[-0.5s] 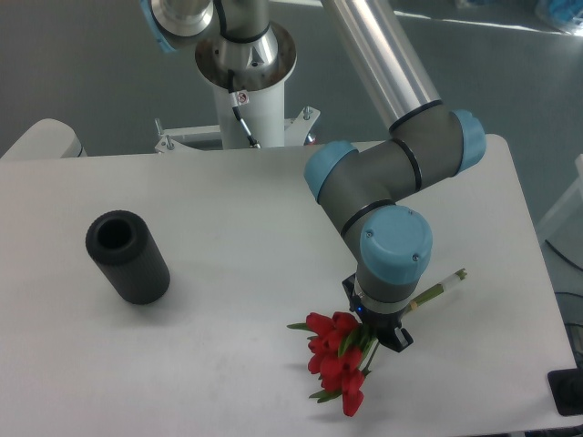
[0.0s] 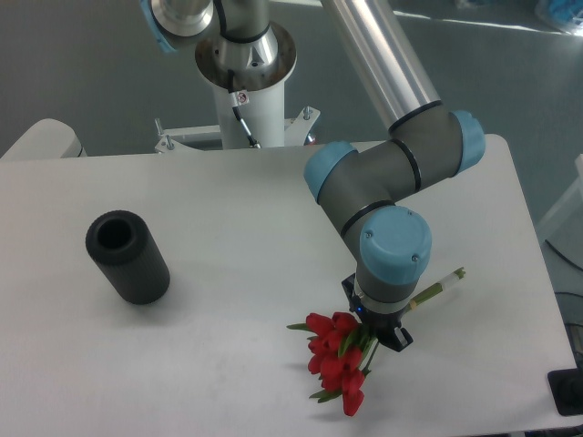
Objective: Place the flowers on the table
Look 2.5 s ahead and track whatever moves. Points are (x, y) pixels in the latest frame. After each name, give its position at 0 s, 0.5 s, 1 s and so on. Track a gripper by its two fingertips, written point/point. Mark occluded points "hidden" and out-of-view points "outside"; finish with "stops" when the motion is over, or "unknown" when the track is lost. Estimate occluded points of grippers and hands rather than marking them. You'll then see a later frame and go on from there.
red tulip bouquet: (361, 342) (355, 331) (333, 313) (315, 303) (275, 300) (275, 300)
gripper: (374, 334)/(368, 326) (368, 323)/(361, 316) (347, 297)/(341, 293) (327, 284)/(321, 281) (320, 286)/(277, 261) (336, 294)/(292, 268)

